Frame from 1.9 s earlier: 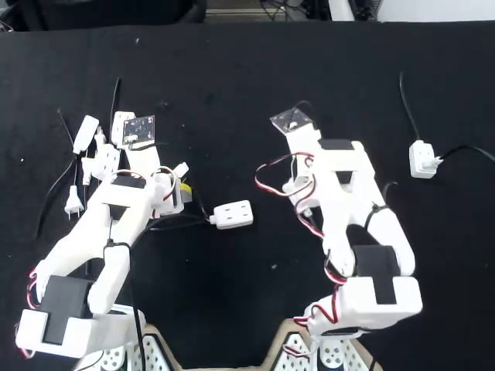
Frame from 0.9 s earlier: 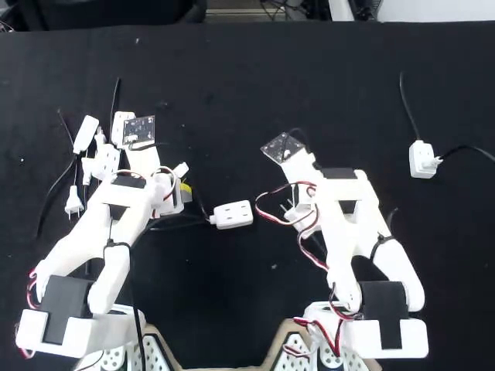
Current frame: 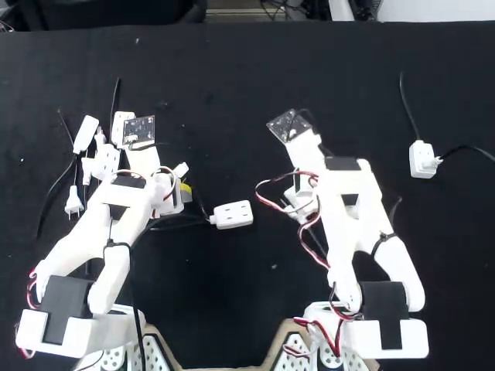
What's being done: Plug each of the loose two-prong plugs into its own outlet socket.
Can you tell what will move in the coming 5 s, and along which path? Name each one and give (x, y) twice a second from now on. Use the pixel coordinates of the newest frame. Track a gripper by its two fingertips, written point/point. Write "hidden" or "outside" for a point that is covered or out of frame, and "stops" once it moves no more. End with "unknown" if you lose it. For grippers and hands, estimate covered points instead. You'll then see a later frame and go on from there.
white two-prong plug with black cord: (294, 211) (280, 207) (280, 210) (280, 213) (274, 214) (261, 218) hidden hidden (200, 217) stops
left gripper: (184, 195)/(173, 195) (184, 195)/(173, 195) (184, 195)/(173, 195) (184, 194)/(173, 194) (184, 192)/(171, 192) (182, 185)/(164, 185) (171, 171)/(139, 175) (185, 179)/(151, 184) (194, 177)/(154, 185) (196, 173)/(152, 181) (196, 172)/(152, 182)
right gripper: (292, 216)/(302, 206) (278, 213)/(288, 202) (278, 216)/(288, 206) (277, 219)/(287, 208) (271, 220)/(282, 209) (258, 224)/(268, 213) (210, 227)/(220, 215) (204, 230)/(214, 218) (199, 228)/(210, 215) (196, 225)/(207, 212) (194, 223)/(207, 209)

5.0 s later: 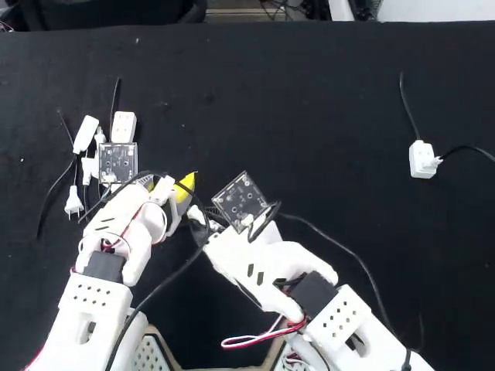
white two-prong plug with black cord: (198, 215) (200, 213) (240, 195) (252, 191) (256, 195) (251, 203) (250, 206) (251, 204) (248, 205) (245, 206) (244, 204)
left gripper: (196, 172)/(152, 182) (196, 172)/(152, 182) (200, 186)/(159, 189) (198, 185)/(156, 188) (196, 185)/(155, 188) (196, 185)/(155, 188) (196, 185)/(155, 188) (196, 185)/(155, 188) (196, 185)/(155, 188) (196, 185)/(155, 188) (180, 182)/(144, 186)
right gripper: (194, 223)/(207, 209) (196, 221)/(208, 206) (235, 201)/(247, 192) (246, 196)/(259, 188) (250, 198)/(263, 191) (245, 205)/(258, 197) (244, 208)/(257, 200) (245, 207)/(258, 199) (242, 208)/(256, 200) (240, 208)/(253, 200) (236, 208)/(249, 197)

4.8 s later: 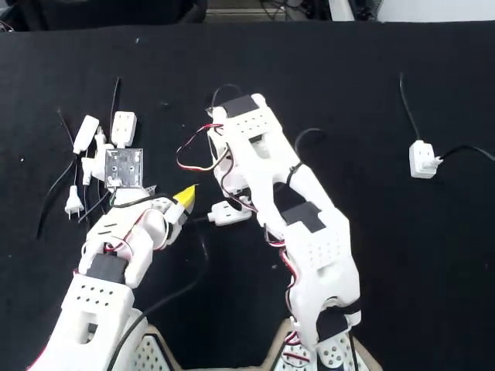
white outlet socket with black cord: (230, 212) (230, 211) (230, 211) (229, 210) (229, 211) (253, 203) (337, 155) (354, 155) (371, 156) (385, 157) (386, 158)
left gripper: (196, 185)/(155, 188) (156, 178)/(129, 183) (116, 171)/(103, 178) (104, 168)/(93, 176) (104, 165)/(93, 174) (105, 165)/(94, 174) (111, 165)/(99, 173) stops
right gripper: (238, 206)/(251, 199) (234, 210)/(244, 195) (229, 214)/(237, 191) (225, 222)/(230, 195) (226, 222)/(230, 199) (248, 213)/(257, 193) (326, 158)/(349, 151) (343, 159)/(366, 153) (360, 159)/(383, 155) (373, 159)/(397, 157) (373, 156)/(401, 155)

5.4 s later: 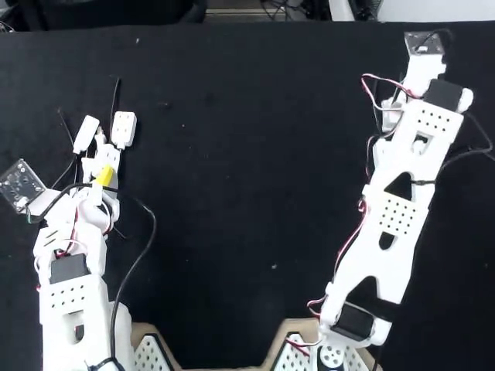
white outlet socket with black cord: (106, 163) (106, 163) (106, 163) (106, 163) hidden (106, 163) (104, 164) (101, 161) (97, 158) (120, 178) (160, 212)
white outlet socket with black cord: (86, 134) (86, 134) (86, 134) (86, 134) hidden hidden hidden hidden hidden hidden (69, 129)
left gripper: (111, 165)/(99, 173) (111, 165)/(99, 173) (117, 165)/(105, 173) (133, 163)/(113, 169) (133, 155)/(101, 158) (113, 156)/(84, 160) (121, 164)/(88, 164) (115, 161)/(88, 160) (109, 158)/(87, 157) (132, 177)/(111, 173) (175, 209)/(152, 202)
right gripper: (374, 140)/(405, 142) (382, 46)/(414, 46) (279, 127)/(305, 119) (219, 194)/(238, 182) (217, 204)/(234, 192) (217, 204)/(234, 192) (217, 204)/(234, 192) (219, 203)/(236, 192) (220, 202)/(237, 191) (238, 193)/(256, 183) (264, 180)/(282, 173)

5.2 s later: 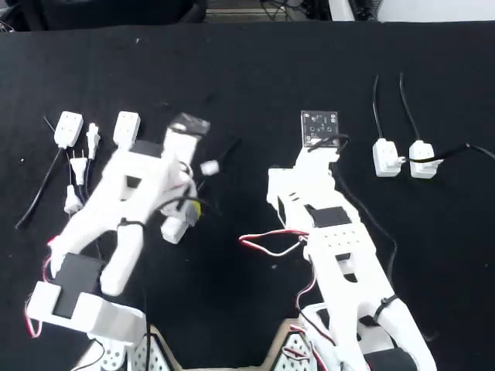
white outlet socket with black cord: (176, 226) (170, 220) (163, 216) (183, 226) (187, 227) (211, 222) (225, 218) stops
left gripper: (192, 222)/(168, 214) (170, 215)/(141, 206) (148, 214)/(111, 206) (172, 233)/(131, 220) (176, 224)/(135, 213) (209, 228)/(176, 217) (197, 192)/(168, 189) (165, 181)/(133, 188) (136, 191)/(99, 205) (91, 176)/(52, 186) (82, 194)/(41, 203)
right gripper: (275, 175)/(293, 169) (275, 175)/(293, 169) (275, 175)/(294, 169) (289, 172)/(307, 168) stops

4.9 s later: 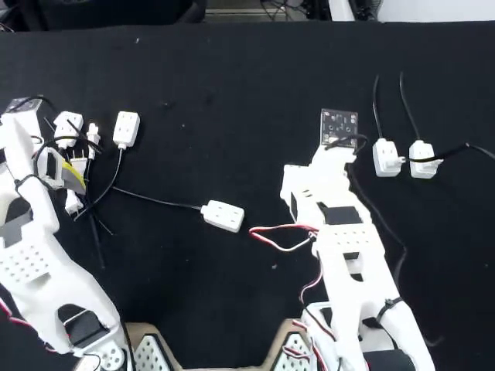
white two-prong plug with black cord: (73, 202) (67, 208) (58, 216) (54, 217) (50, 217) (39, 227) (45, 239) (49, 242) (54, 244) (58, 245) (58, 246)
left gripper: (84, 193)/(45, 202) (74, 201)/(29, 209) (71, 219)/(23, 216) (68, 222)/(23, 217) (59, 223)/(23, 218) (50, 235)/(19, 235) (52, 254)/(28, 250) (51, 252)/(28, 250) (50, 245)/(26, 245) (51, 242)/(28, 243) (58, 245)/(36, 247)

